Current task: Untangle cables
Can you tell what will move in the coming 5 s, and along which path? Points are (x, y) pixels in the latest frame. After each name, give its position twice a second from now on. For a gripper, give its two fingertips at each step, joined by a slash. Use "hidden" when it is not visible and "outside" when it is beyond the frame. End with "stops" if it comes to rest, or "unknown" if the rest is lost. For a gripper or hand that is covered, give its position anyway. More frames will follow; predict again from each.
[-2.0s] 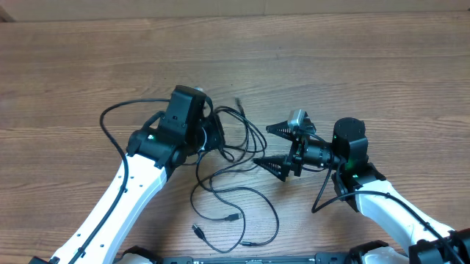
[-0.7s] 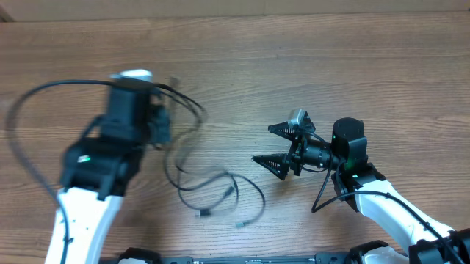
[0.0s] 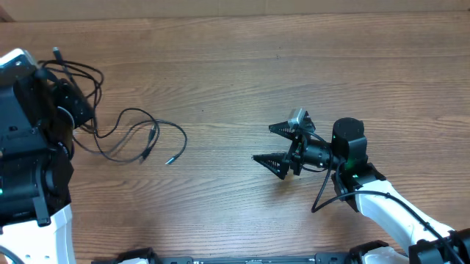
short black cable: (77, 92) (151, 103) (197, 117) (197, 122) (198, 121) (198, 121) (195, 100) (189, 79) (181, 77) (170, 111) (170, 133)
black cable with wide USB plug: (107, 123) (154, 131) (189, 133) (176, 131) (176, 131) (176, 131) (185, 129) (194, 130) (199, 134) (197, 138) (192, 143)
black cable with slim plug: (128, 128) (165, 133) (195, 139) (198, 141) (198, 141) (198, 141) (195, 134) (208, 136) (218, 141) (214, 146) (214, 149)
robot's left gripper: (63, 93)/(64, 92) (156, 92)/(156, 92) (210, 113)/(210, 113) (212, 119)/(234, 121) (223, 120)/(224, 120) (223, 121)/(223, 121) (225, 81)/(226, 81) (178, 37)/(178, 37) (125, 7)/(125, 7) (145, 57)/(145, 57) (186, 85)/(186, 85)

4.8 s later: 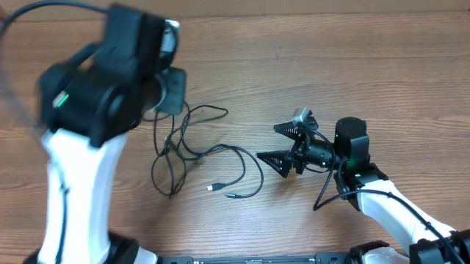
short black cable: (167, 136) (175, 128) (198, 128) (221, 129) (244, 130) (256, 132) (261, 127) (243, 95) (223, 77) (214, 59) (200, 47)
black cable with wide USB plug: (192, 143) (192, 143) (192, 143) (192, 137) (191, 132) stops
black cable with slim plug: (214, 148) (214, 150) (217, 150) (222, 152) (227, 154) (228, 153) (230, 151) (232, 142) (232, 137) (230, 135) (228, 133)
robot's left gripper: (169, 84)/(169, 84) (195, 89)/(195, 89) (233, 89)/(234, 89) (267, 96)/(267, 96) (273, 98)/(274, 98) (285, 98)/(286, 98) (298, 105)/(298, 105) (228, 72)/(228, 72) (194, 44)/(194, 44) outside outside
robot's right gripper: (260, 153)/(274, 128) (260, 152)/(275, 128) (253, 162)/(259, 126) (244, 167)/(249, 131) (240, 176)/(241, 135) (239, 180)/(240, 140) (239, 161)/(252, 132) (241, 154)/(259, 128) stops

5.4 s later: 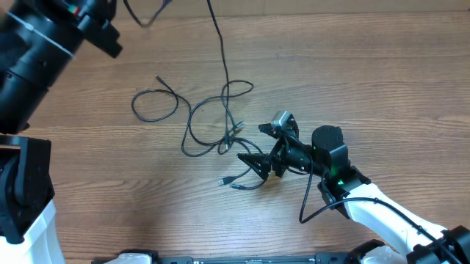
short black cable: (209, 44) (217, 73) (232, 67) (241, 51) (228, 62) (209, 107) (223, 119) (240, 124) (247, 130) (251, 130) (258, 123)
robot's left gripper: outside (172, 7)/(172, 7) outside outside outside (191, 67)/(191, 67) (212, 90)/(212, 91) (249, 116)/(249, 116) (261, 127)/(261, 127) (261, 128)/(261, 128) (237, 112)/(238, 113)
robot's right gripper: (241, 154)/(259, 128) (241, 154)/(259, 128) (241, 154)/(259, 128) (242, 153)/(260, 128) (241, 152)/(259, 126) (237, 163)/(248, 131) (237, 161)/(245, 123) (242, 127)/(265, 95) (252, 110)/(270, 90) (262, 99)/(262, 99) (285, 86)/(285, 86)

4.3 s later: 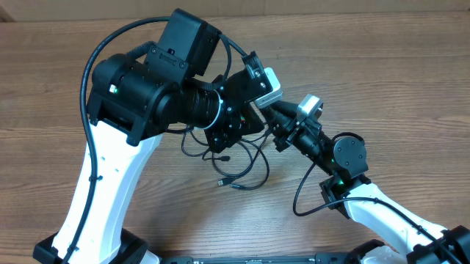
short black cable: (248, 132) (256, 126) (263, 120) (270, 114) (271, 116) (271, 119) (272, 121) (273, 123) (278, 115) (286, 100) (303, 82)
robot's left gripper: (262, 128)/(262, 129) (249, 120)/(249, 121) (236, 107)/(236, 107) (245, 109)/(245, 109) (249, 109)/(249, 109) (249, 109)/(250, 109) (253, 108)/(253, 108) (263, 110)/(263, 110) (265, 112)/(265, 112) (261, 112)/(267, 119) (248, 100)/(273, 129)
robot's right gripper: (261, 100)/(263, 98) (273, 92)/(273, 92) (302, 81)/(302, 81) (318, 78)/(318, 78) (315, 78)/(315, 78) (301, 91)/(313, 80) (286, 118)/(303, 101) (301, 104)/(301, 104) (313, 88)/(313, 88) (336, 66)/(336, 66) (351, 61)/(351, 61)

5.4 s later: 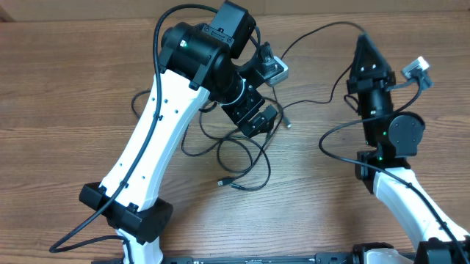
short black cable: (312, 73) (319, 62) (314, 65) (313, 59) (315, 55) (316, 55) (333, 73) (352, 103) (368, 115) (383, 112) (394, 108)
black cable with slim plug: (242, 139) (256, 136) (256, 136) (255, 136) (254, 136) (254, 136) (258, 136) (261, 136) (264, 136) (267, 134) (268, 134)
robot's right gripper: (365, 37)/(365, 37) (373, 19)/(373, 19) (362, 21)/(362, 21) (347, 17)/(347, 17) (385, 12)/(385, 12) (363, 9)/(363, 9) (373, 32)/(373, 32) (430, 120)/(430, 120) (454, 142)/(454, 142) outside outside

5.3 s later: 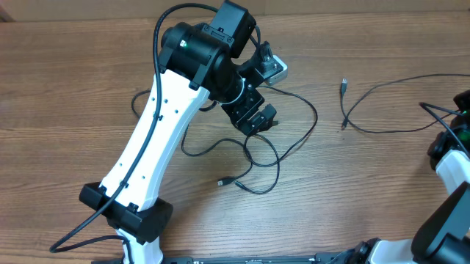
short black cable: (400, 105) (412, 109) (417, 110) (420, 111) stops
robot's right gripper: outside outside outside outside outside (406, 54)/(437, 62) (323, 93)/(354, 95) (319, 108)/(350, 111) (316, 114)/(345, 118) (311, 122)/(340, 127) (299, 114)/(328, 114)

